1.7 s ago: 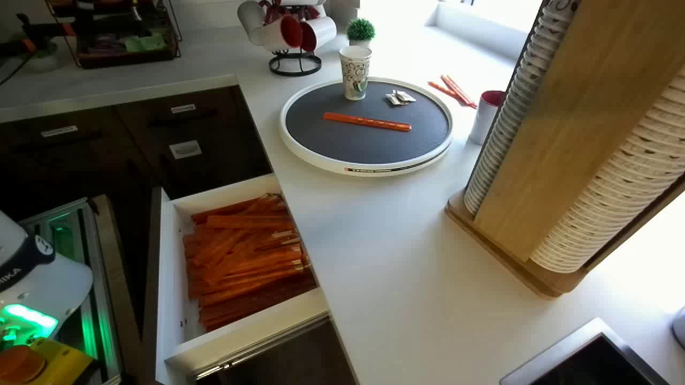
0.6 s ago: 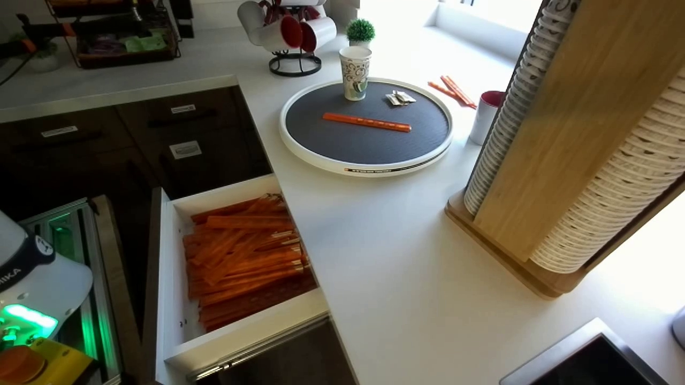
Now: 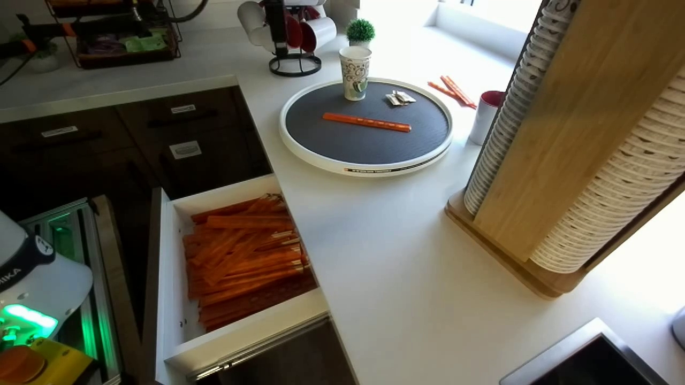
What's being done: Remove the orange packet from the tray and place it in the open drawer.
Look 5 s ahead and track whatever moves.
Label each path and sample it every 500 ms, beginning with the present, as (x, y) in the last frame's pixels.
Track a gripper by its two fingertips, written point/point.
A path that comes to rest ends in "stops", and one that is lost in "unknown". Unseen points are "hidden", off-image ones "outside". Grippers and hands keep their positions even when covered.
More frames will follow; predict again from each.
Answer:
long orange packet: (367, 122) (367, 122) (367, 122) (367, 122) (367, 122) (367, 122) (367, 122) (367, 121) (364, 112) (350, 110) (305, 133)
gripper: (285, 59)/(280, 39) (330, 80)/(329, 61) (334, 82)/(333, 62) (347, 98)/(347, 79) (363, 120)/(362, 101) (372, 126)/(371, 112) (377, 128)/(376, 118) (378, 126)/(378, 124) (376, 116)/(376, 115) (373, 107)/(373, 105) (314, 133)/(315, 131)

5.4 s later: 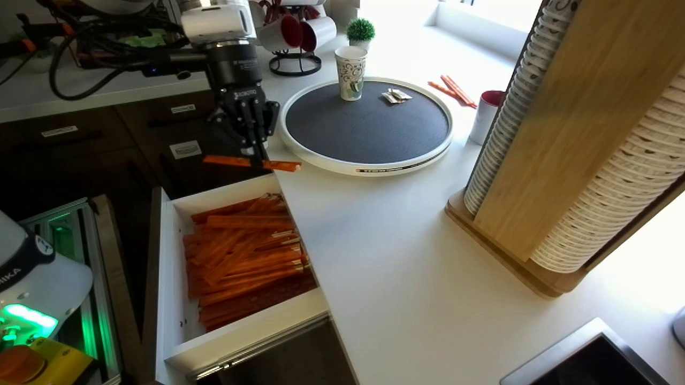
long orange packet: (253, 163) (237, 204) (240, 211) (249, 207) (253, 215) (254, 220) (250, 222) (243, 227) (235, 238) stops
gripper: (261, 168)/(263, 166) (245, 219)/(249, 217) (250, 215)/(253, 214) (266, 201)/(267, 200) (267, 212)/(268, 212) (266, 218)/(267, 218) (266, 214)/(267, 214) (254, 225)/(255, 225) (245, 240)/(246, 240) (242, 241)/(250, 238) (257, 211)/(266, 201)

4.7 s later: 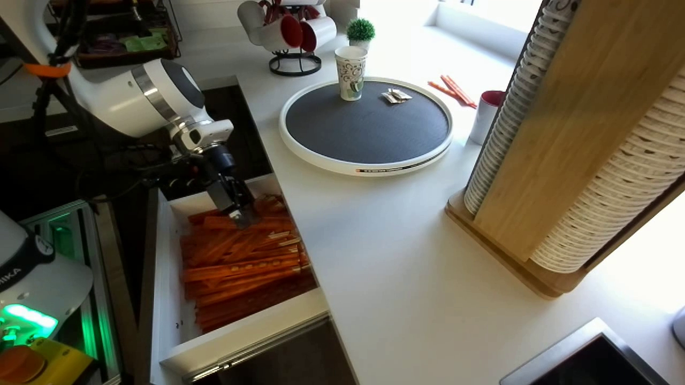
gripper: (248, 227)/(258, 222) (261, 211)/(269, 195) (252, 219)/(262, 199) (241, 231)/(253, 209) (242, 238)/(249, 217) (252, 232)/(249, 215) (257, 222)/(252, 214) (254, 217)/(253, 216) (252, 208)/(252, 208) (247, 205)/(247, 205) (255, 206)/(247, 204)

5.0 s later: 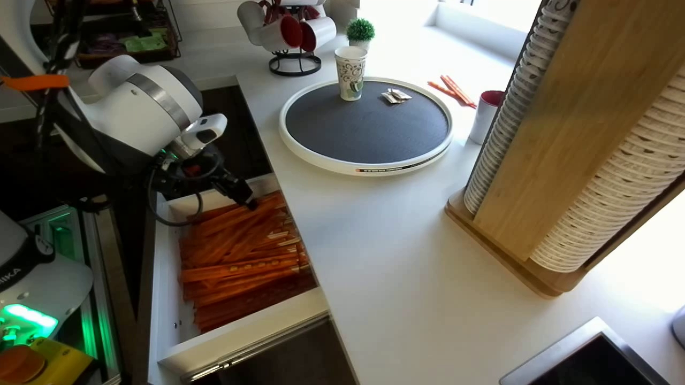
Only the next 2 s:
gripper: (255, 206)/(247, 204) (256, 199)/(241, 189) (249, 187)/(236, 166) (244, 215)/(237, 189) (235, 242)/(228, 215)

